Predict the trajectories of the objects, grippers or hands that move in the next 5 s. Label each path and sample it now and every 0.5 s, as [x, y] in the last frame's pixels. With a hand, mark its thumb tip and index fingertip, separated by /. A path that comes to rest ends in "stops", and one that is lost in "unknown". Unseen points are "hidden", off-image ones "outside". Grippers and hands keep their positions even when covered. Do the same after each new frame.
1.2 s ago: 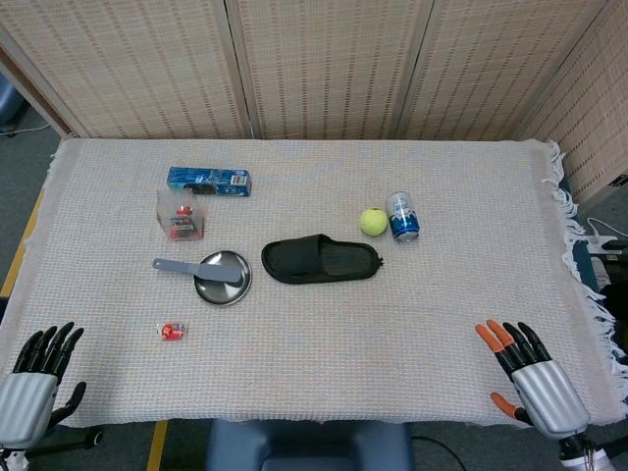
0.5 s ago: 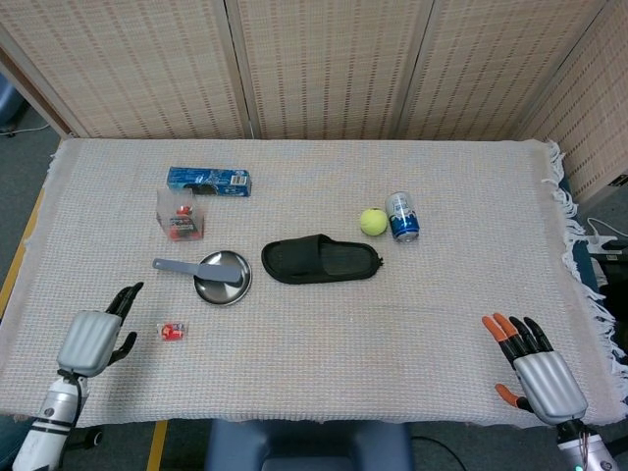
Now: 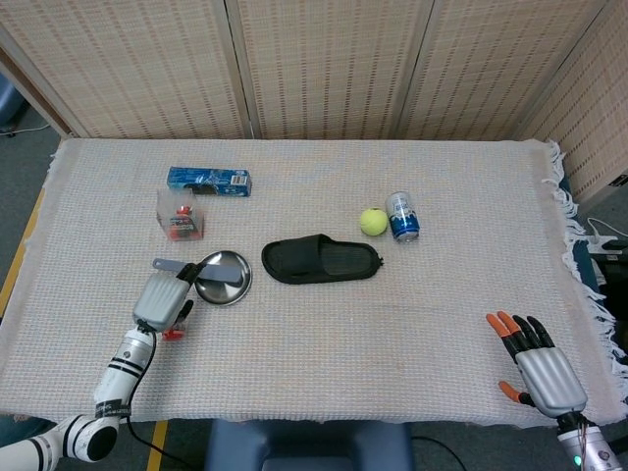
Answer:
grey shoe brush: [200, 270] [200, 270] [199, 271] [202, 273] [212, 268] [237, 261] [264, 259] [262, 255] [263, 255] [270, 259] [257, 258]
left robot hand: [191, 301]/[204, 264] [207, 290]/[219, 257] [213, 285]/[223, 259] [217, 284]/[227, 258] [228, 280]/[237, 253] [252, 273]/[261, 248] [279, 271]/[286, 249] [278, 266]/[286, 245] [280, 267]/[289, 246] [287, 271]/[296, 249] [274, 270]/[281, 249]
right robot hand: [500, 383]/[488, 315] [505, 382]/[493, 314] [506, 382]/[495, 315] [476, 352]/[458, 295] [416, 307]/[390, 265] [370, 292]/[345, 263] [360, 292]/[339, 269] stops

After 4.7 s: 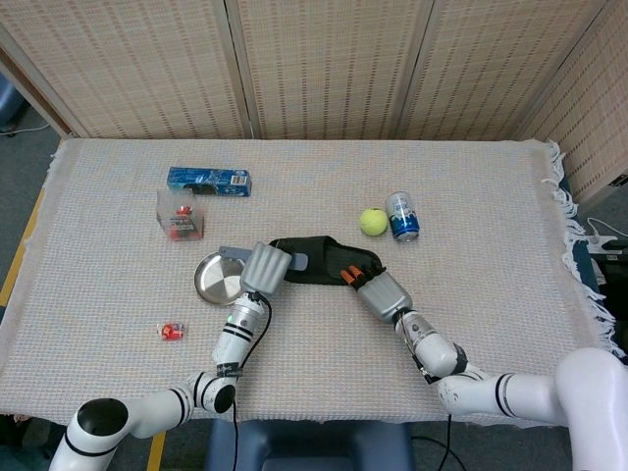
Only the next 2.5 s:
grey shoe brush: [265, 257] [250, 260] [207, 274] [196, 276] [201, 271] [201, 271]
left robot hand: [282, 269]/[289, 247] [267, 272]/[274, 250] [230, 285]/[234, 260] [219, 286]/[224, 259] [213, 293]/[218, 260] [168, 317]/[175, 274]
right robot hand: [362, 293]/[341, 272] [363, 295]/[338, 268] [384, 295]/[352, 245] [381, 300]/[348, 251] [400, 309]/[371, 257] [479, 341]/[463, 279]

